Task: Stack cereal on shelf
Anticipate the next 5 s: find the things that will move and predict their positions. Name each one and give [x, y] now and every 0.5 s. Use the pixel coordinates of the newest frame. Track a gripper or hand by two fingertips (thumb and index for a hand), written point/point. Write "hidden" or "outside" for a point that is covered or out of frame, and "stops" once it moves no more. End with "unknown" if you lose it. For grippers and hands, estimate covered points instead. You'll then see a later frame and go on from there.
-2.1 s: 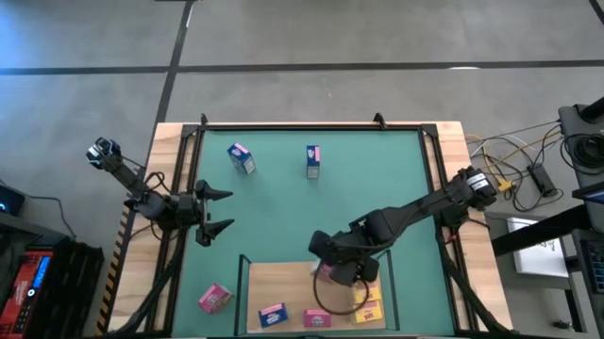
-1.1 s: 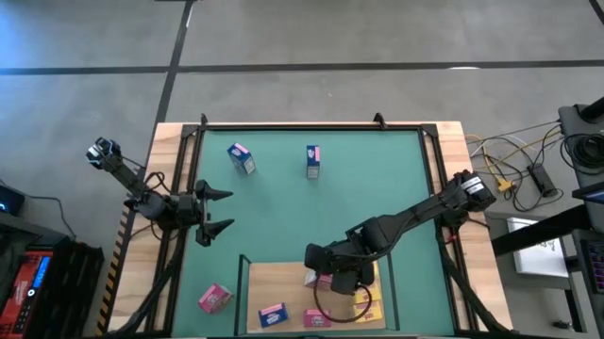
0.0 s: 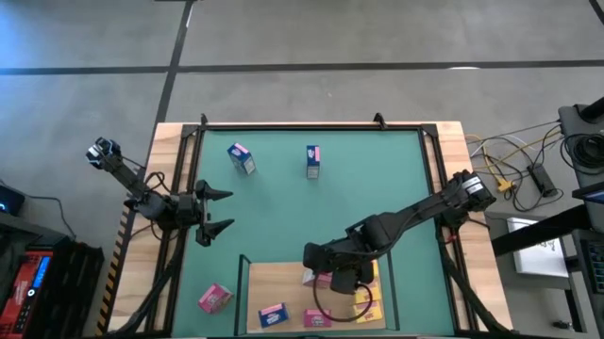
hand on the left: outside outside outside outside outside outside outside outside outside [38, 34]/[48, 34] [47, 50]/[56, 53]
hand on the right: outside outside outside outside outside outside outside outside outside [113, 22]/[119, 28] [137, 40]/[143, 47]
robot's right gripper: [333, 281]/[311, 274] [334, 279]/[312, 273] [333, 279]/[312, 274] [332, 279]/[310, 271] [330, 279]/[308, 272] [330, 279]/[308, 271] [333, 264]/[313, 251] [332, 241]/[324, 218] [333, 241]/[323, 218] [336, 236]/[334, 210] [329, 236]/[330, 210]

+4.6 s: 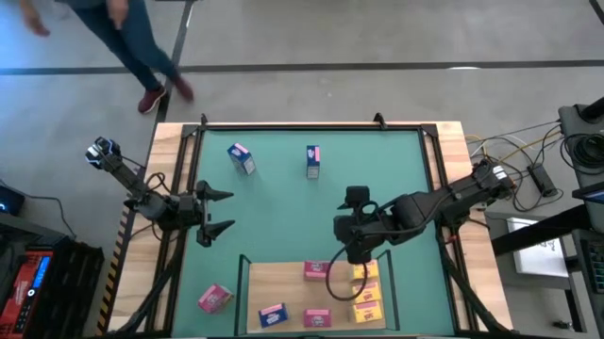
hand on the left: [38, 34]/[48, 34] [49, 54]/[58, 58] [52, 91]/[61, 93] [26, 141]/[35, 140] [7, 187]/[15, 185] [5, 213]/[10, 209] outside outside outside outside outside
hand on the right: [113, 22]/[119, 28] [143, 45]/[149, 51] [138, 82]/[146, 82] [122, 124]/[131, 120] [115, 140]/[124, 138] [104, 170]/[113, 170] [86, 246]/[95, 241] outside outside outside outside
robot's right gripper: [337, 235]/[337, 209] [325, 238]/[326, 212] [313, 246]/[315, 222] [311, 258]/[313, 234] [313, 262]/[314, 238] [319, 261]/[317, 236] [317, 274]/[318, 249] [314, 276]/[317, 252] [315, 280]/[318, 256] stops

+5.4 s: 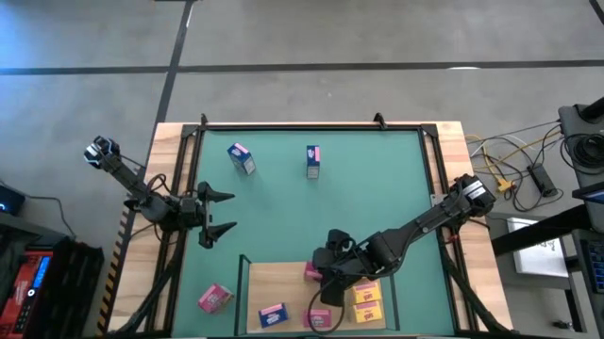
pink cereal box: [318, 273] [319, 276] [318, 283] [317, 290] [316, 293] [316, 294] [316, 295] stops
robot's right gripper: [312, 279]/[315, 261] [314, 283]/[316, 268] [313, 291]/[314, 276] [312, 298]/[313, 282] [311, 300]/[312, 285] [311, 301]/[312, 286] [311, 303]/[312, 288] [312, 304]/[312, 288] [313, 308]/[313, 286] [317, 305]/[316, 283] [330, 281]/[326, 259]

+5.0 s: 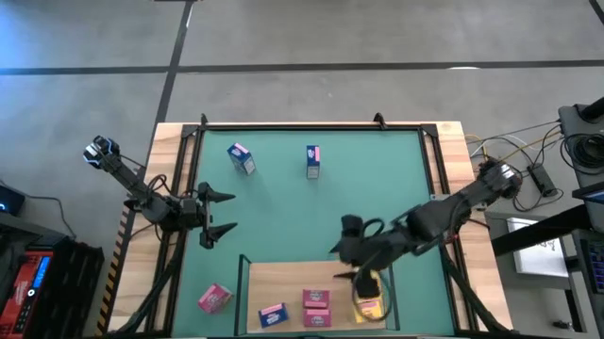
robot's left gripper: [235, 198]/[237, 223] [235, 197]/[237, 222] [233, 194]/[232, 218] [241, 182]/[248, 204] [251, 176]/[266, 199] [267, 184]/[283, 208] [283, 173]/[299, 193] [300, 161]/[316, 176] [309, 166]/[326, 181] [293, 169]/[315, 173] [296, 153]/[317, 161]
robot's right gripper: [333, 278]/[328, 256] [368, 223]/[366, 200] [367, 219]/[369, 200] [375, 207]/[380, 191] [380, 204]/[385, 190] [377, 207]/[382, 193] stops

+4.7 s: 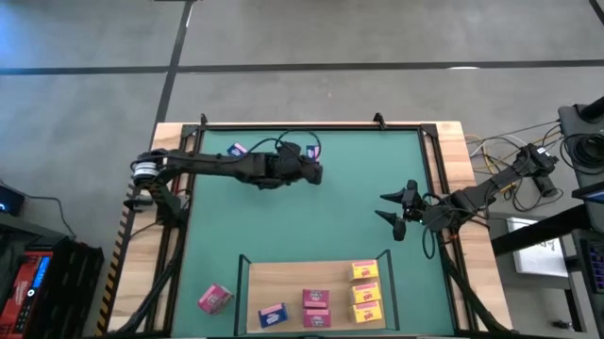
blue cereal box: [312, 161] [312, 161] [312, 161] [312, 161] [309, 165] [305, 169] [293, 189] [274, 235] [271, 255] [268, 273] [270, 285]
robot's left gripper: [294, 162]/[315, 166] [297, 153]/[318, 159] [300, 154]/[321, 160] [302, 156]/[318, 161] [304, 156]/[317, 160] [302, 164]/[310, 168] [292, 182]/[299, 188] [271, 223]/[277, 231] [265, 247]/[270, 257] [265, 266]/[268, 277] [269, 276]/[271, 288]

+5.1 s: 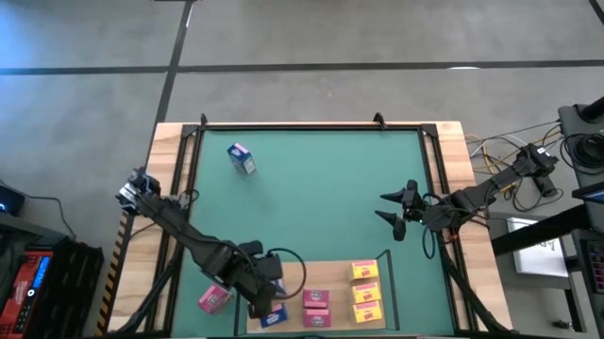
blue cereal box: [271, 287] [273, 293] [271, 298] [271, 298] [272, 299] [272, 298] [271, 294] [270, 282] [269, 268] [268, 264] [267, 264]
robot's left gripper: [271, 277]/[273, 289] [273, 282]/[274, 293] [271, 288]/[273, 299] [273, 287]/[274, 298] [274, 285]/[275, 298] [273, 281]/[275, 300] [269, 277]/[271, 298] [264, 263]/[266, 284] [262, 260]/[264, 281] [255, 242]/[260, 262] [246, 230]/[251, 252]

